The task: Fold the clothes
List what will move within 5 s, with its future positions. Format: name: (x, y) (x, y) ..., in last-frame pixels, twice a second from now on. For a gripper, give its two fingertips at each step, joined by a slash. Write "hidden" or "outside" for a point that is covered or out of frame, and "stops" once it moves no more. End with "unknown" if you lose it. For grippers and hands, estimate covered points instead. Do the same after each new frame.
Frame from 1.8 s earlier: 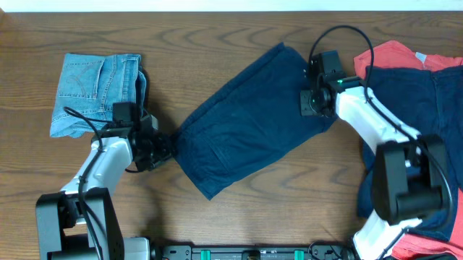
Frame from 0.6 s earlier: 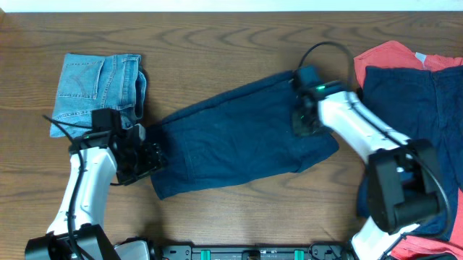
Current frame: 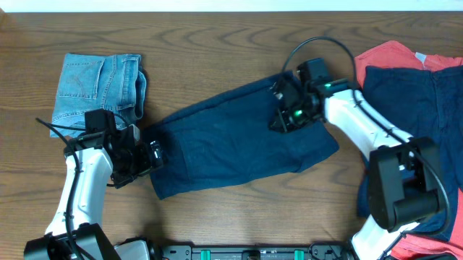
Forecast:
navy blue shorts: (242, 137) (242, 137) (244, 136) (246, 136) (250, 135) (250, 137) (249, 138) (248, 139) (241, 143) (220, 153) (216, 151)
robot's left gripper: (137, 174)/(166, 161) (136, 170)/(166, 157) (144, 174)/(172, 161) (159, 161)/(180, 149) (178, 158)/(188, 152) (180, 170)/(194, 161) (150, 181)/(173, 166) (174, 169)/(192, 157) (184, 171)/(187, 169) (149, 167)/(150, 166) (132, 142)/(133, 142)
robot's right gripper: (270, 126)/(271, 126) (279, 133)/(282, 133) (302, 133)/(304, 133) (266, 141)/(270, 140) (263, 147)/(265, 147) (263, 147)/(265, 147) (262, 147)/(265, 146) (262, 146)/(265, 145) (261, 145)/(264, 144) (266, 142)/(268, 141) (278, 155)/(279, 154)

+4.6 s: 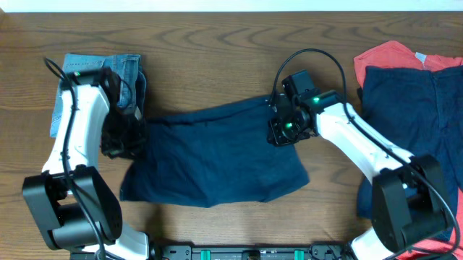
navy blue shorts: (216, 155) (216, 149) (216, 144) (225, 136) (246, 129) (253, 130) (255, 130) (256, 129) (256, 128) (256, 128) (261, 127)
robot's left gripper: (143, 159)/(144, 159) (131, 141)/(132, 140) (141, 136)/(142, 136) (182, 119)/(185, 119) (226, 106)/(232, 105) (251, 108)/(261, 107) (264, 114)/(272, 113) (237, 130)/(255, 132) (206, 128)/(227, 129) (203, 127)/(229, 130) (215, 134)/(242, 139)
robot's right gripper: (268, 140)/(271, 140) (278, 158)/(279, 158) (272, 171)/(273, 171) (272, 171)/(273, 171) (272, 171)/(272, 171) (272, 172)/(273, 172) (273, 174)/(275, 173) (289, 154)/(299, 154) (285, 131)/(301, 132) (283, 118)/(283, 118) (301, 108)/(306, 108)

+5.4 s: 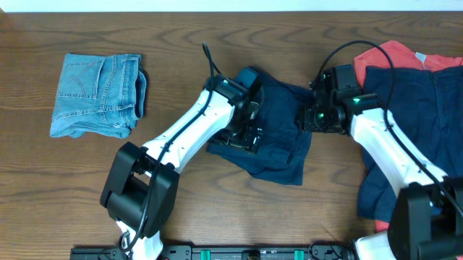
navy blue shorts: (264, 127) (265, 127) (265, 127) (264, 127) (266, 128) (272, 130) (282, 134) (282, 134) (284, 138) stops
robot's left gripper: (227, 145)/(255, 153) (239, 164)/(248, 167) (228, 148)/(251, 158) (218, 139)/(244, 149) (218, 139)/(243, 149) (218, 138)/(244, 148) (221, 138)/(242, 146) (223, 139)/(244, 145) (236, 140)/(254, 145) (252, 158)/(260, 160) (246, 161)/(260, 165)
robot's right gripper: (296, 120)/(313, 121) (292, 129)/(307, 130) (287, 151)/(304, 153) (265, 151)/(285, 160) (268, 141)/(268, 141) (285, 142)/(286, 142) (311, 128)/(313, 129) (294, 155)/(294, 155) (296, 168)/(297, 168) (304, 115)/(304, 115) (328, 112)/(328, 112)

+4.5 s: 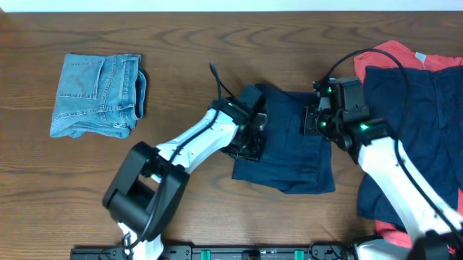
navy blue shorts: (285, 140) (285, 140) (285, 140) (285, 142) (287, 150) (287, 152) (285, 151) stops
robot's left gripper: (252, 158)/(260, 160) (246, 161)/(260, 165) (241, 144)/(257, 148) (244, 132)/(259, 135) (239, 137)/(253, 140) (263, 122)/(267, 123) (268, 111)/(272, 112) (246, 104)/(260, 107) (254, 152)/(257, 153) (230, 167)/(231, 167) (221, 137)/(225, 137)
robot's right gripper: (304, 115)/(304, 115) (328, 112)/(328, 112) (315, 125)/(315, 125) (296, 174)/(296, 174) (299, 183)/(299, 183) (309, 143)/(309, 143) (317, 145)/(317, 145) (322, 146)/(322, 146) (327, 145)/(328, 145) (328, 141)/(329, 141) (317, 113)/(320, 113)

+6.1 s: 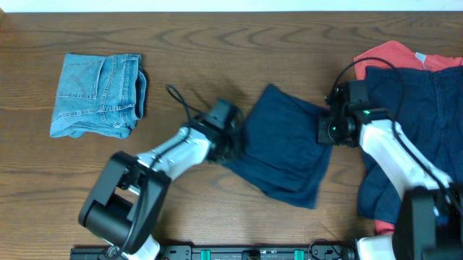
navy blue shorts: (281, 146) (265, 143) (265, 143) (258, 131) (256, 130) (254, 129) (256, 128) (263, 126) (264, 124) (231, 123) (188, 115)
robot's left gripper: (239, 154)/(242, 153) (211, 119)/(214, 118) (235, 160)/(238, 160) (217, 127)/(222, 126) (210, 135)/(233, 131) (196, 142)/(225, 137) (211, 143)/(234, 138) (234, 135)/(251, 130) (244, 135)/(247, 135) (216, 126)/(218, 125) (125, 69)/(128, 68)
robot's right gripper: (322, 133)/(322, 133) (304, 128)/(306, 128) (300, 146)/(300, 146) (303, 141)/(303, 141) (291, 140)/(291, 140) (288, 145)/(288, 145) (288, 145)/(288, 145) (289, 145)/(289, 145) (289, 147)/(289, 147) (299, 136)/(299, 136) (303, 135)/(303, 135)

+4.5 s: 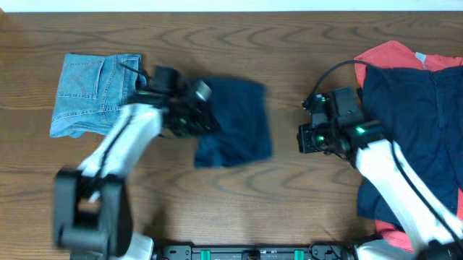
navy blue shorts: (231, 123) (188, 115) (144, 106) (101, 98) (100, 100) (100, 102) stops
robot's left gripper: (216, 126)/(218, 125) (125, 69)/(128, 68) (96, 86)/(97, 84) (87, 133)/(97, 108) (73, 120)/(78, 107) (95, 85)/(96, 85) (98, 94)/(109, 87) (128, 90)/(154, 96) (116, 142)/(162, 153) stops
robot's right gripper: (299, 136)/(299, 136) (303, 135)/(303, 135) (304, 139)/(304, 139) (304, 140)/(304, 140) (304, 140)/(305, 140) (307, 138)/(308, 138) (308, 138)/(308, 138) (319, 118)/(320, 118) (321, 150)/(361, 136) (316, 164)/(355, 149) (319, 163)/(359, 139)

